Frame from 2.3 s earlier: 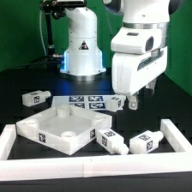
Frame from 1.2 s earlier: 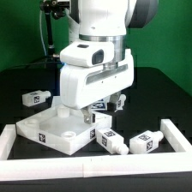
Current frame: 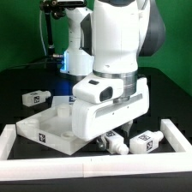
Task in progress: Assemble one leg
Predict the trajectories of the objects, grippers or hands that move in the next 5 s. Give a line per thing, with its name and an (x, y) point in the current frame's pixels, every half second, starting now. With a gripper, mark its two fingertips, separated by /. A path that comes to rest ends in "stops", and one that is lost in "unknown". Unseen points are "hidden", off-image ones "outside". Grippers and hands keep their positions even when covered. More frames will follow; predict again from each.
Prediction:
white table leg with tags: (112, 141) (114, 139) (114, 110) (112, 98) (134, 95) (150, 109) (148, 110) (145, 110) stops
gripper: (104, 148)/(122, 139) (108, 145)/(117, 140) (108, 112)/(118, 108) (106, 102)/(115, 99) (131, 100)/(140, 98) (147, 113)/(155, 110) (145, 113)/(153, 111) (140, 113)/(147, 111) (137, 109)/(151, 105) (131, 107)/(151, 102) (131, 105)/(154, 101)

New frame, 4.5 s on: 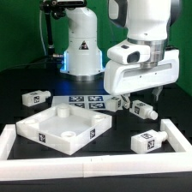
white table leg with tags: (148, 141) (148, 141) (148, 141) (148, 141) (148, 141) (148, 141) (148, 141) (148, 141) (148, 141) (148, 141) (144, 142)
gripper: (131, 107)/(151, 102) (131, 105)/(154, 101) (137, 103)/(163, 98) (135, 107)/(160, 101) (130, 112)/(156, 105) (133, 110)/(162, 106) (138, 114)/(171, 115) (138, 117)/(165, 125) (141, 129)/(166, 140) (144, 136)/(169, 147) (150, 139)/(161, 144)

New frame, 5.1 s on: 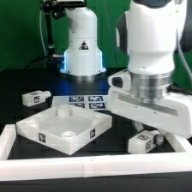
white table leg with tags: (143, 142) (134, 122) (121, 105) (107, 96) (101, 93) (87, 92) (88, 94) (90, 97) (91, 104) stops
gripper: (145, 139)/(156, 143) (127, 107)/(138, 109) (127, 107)/(138, 110) (96, 91)/(106, 92) (100, 92)/(111, 92) (83, 90)/(92, 91) (86, 92)/(95, 93) (89, 95)/(99, 96) (88, 103)/(98, 104) (90, 104)/(99, 105) (81, 95)/(101, 96)

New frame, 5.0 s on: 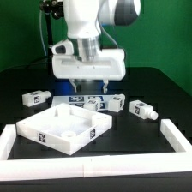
white table leg with tags: (92, 105) (92, 105) (92, 105) (92, 105) (92, 105) (92, 105) (92, 105) (101, 91) (107, 81) stops
white square tabletop: (64, 127) (64, 127) (64, 127) (64, 127) (64, 127) (64, 127) (60, 125) (66, 125) (77, 126) (98, 132) (103, 134)
gripper: (81, 95)/(101, 96) (72, 82)/(95, 81) (71, 84)/(95, 84) (35, 96)/(59, 95) (35, 97)/(60, 97) (23, 113)/(46, 115) (27, 114)/(41, 115) (35, 115)/(37, 115) (45, 118)/(47, 118) (70, 128)/(72, 128) (70, 128)/(72, 128)

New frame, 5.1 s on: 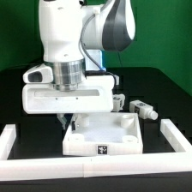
white square tabletop: (103, 134) (126, 138) (136, 140) stops
gripper: (69, 129)/(71, 129) (92, 138)/(94, 138) (97, 139)/(99, 139) (86, 136)/(112, 135) (96, 113)/(125, 111) (94, 105)/(122, 106) (96, 98)/(121, 101) (100, 96)/(124, 100) (100, 96)/(123, 100) (98, 99)/(120, 104) (102, 101)/(120, 106)

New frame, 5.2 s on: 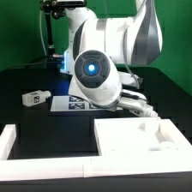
white table leg with tags: (112, 103) (114, 97) (114, 93) (119, 85) (121, 86) (127, 89) (133, 92) (148, 96) (162, 99) (173, 104) (178, 113)
gripper: (104, 102)/(117, 105) (108, 98)/(118, 100) (108, 91)/(120, 92) (114, 81)/(126, 83) (119, 82)/(131, 85) (122, 81)/(133, 84) (133, 85)/(145, 89) (143, 84)/(156, 87) (156, 83)/(171, 84) (165, 86)/(180, 86) (171, 99)/(185, 99)

